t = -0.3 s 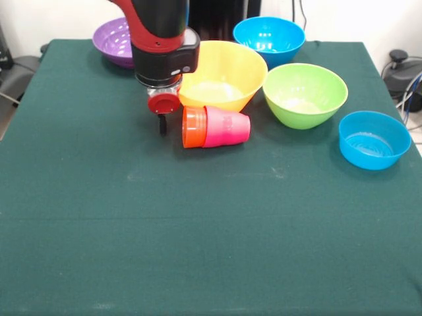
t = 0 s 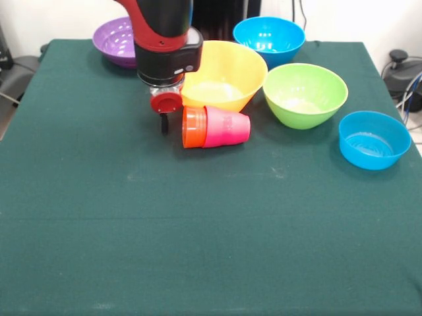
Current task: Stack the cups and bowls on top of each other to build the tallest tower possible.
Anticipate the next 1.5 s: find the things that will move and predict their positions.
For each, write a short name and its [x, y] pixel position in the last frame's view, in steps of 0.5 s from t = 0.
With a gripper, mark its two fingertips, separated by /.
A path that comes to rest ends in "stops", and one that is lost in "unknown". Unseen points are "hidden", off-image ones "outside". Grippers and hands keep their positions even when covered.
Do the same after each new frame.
gripper: [162, 130]/[159, 116] [162, 124]/[158, 109] [162, 107]/[157, 92] [152, 93]/[151, 90]

